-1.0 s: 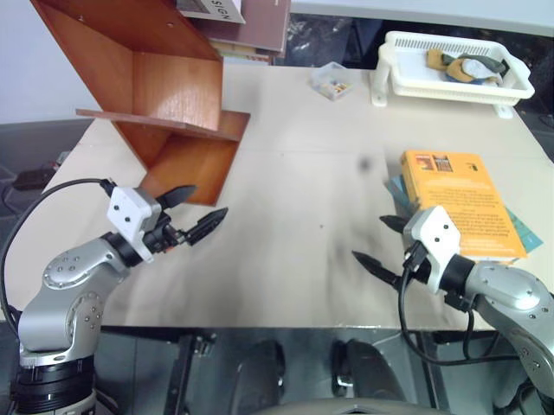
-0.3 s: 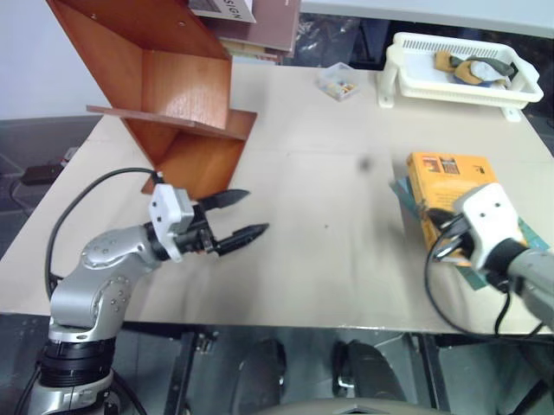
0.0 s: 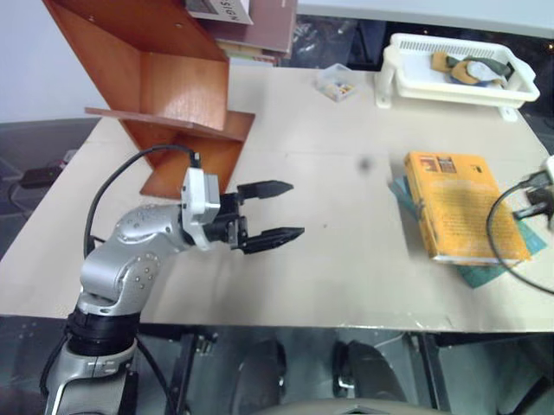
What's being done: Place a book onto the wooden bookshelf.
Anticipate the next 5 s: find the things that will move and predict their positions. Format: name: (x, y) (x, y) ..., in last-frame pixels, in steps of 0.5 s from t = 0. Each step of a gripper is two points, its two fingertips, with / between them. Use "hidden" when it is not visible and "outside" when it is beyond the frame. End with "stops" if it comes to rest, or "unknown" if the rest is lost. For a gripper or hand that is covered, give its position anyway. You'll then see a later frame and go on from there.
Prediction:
orange book: (463, 207) (463, 207) (442, 205) (439, 204) (430, 203) (417, 203) (413, 203) (409, 204) (409, 204) (403, 196) (388, 176)
teal book: (466, 217) (466, 217) (466, 217) (466, 217) (456, 216) (443, 217) (440, 218) stops
left gripper: (293, 186)/(305, 230) (301, 189)/(311, 234) (294, 189)/(305, 233) (294, 187)/(306, 231) (292, 187)/(306, 231) (303, 190)/(316, 223) (323, 190)/(334, 207) (344, 191)/(353, 190) (360, 199)/(373, 191) (363, 198)/(377, 190) (349, 181)/(360, 173)
right gripper: (525, 195)/(512, 215) (516, 197)/(508, 205) (484, 201)/(479, 210) (509, 188)/(497, 196) (498, 198)/(490, 203) (479, 207)/(465, 217) (469, 220)/(443, 240) (459, 233)/(420, 263) (458, 233)/(413, 267) (455, 226)/(409, 259) (453, 218)/(407, 251)

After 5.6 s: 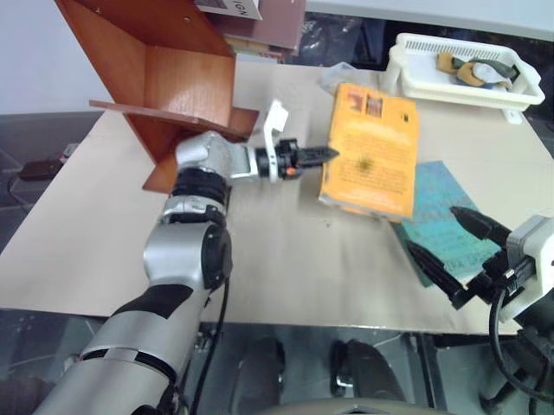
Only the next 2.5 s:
orange book: (370, 151) (342, 120) (304, 92) (231, 93) (160, 98) (163, 101)
left gripper: (332, 160)/(339, 153) (296, 137)/(301, 144) (256, 94)/(257, 109) (189, 77)/(187, 95) (120, 79)/(118, 97) (124, 73)/(128, 103)
right gripper: (450, 208)/(405, 240) (425, 182)/(392, 208) (406, 180)/(379, 210) (388, 163)/(364, 198) (367, 132)/(343, 176) (356, 112)/(328, 156)

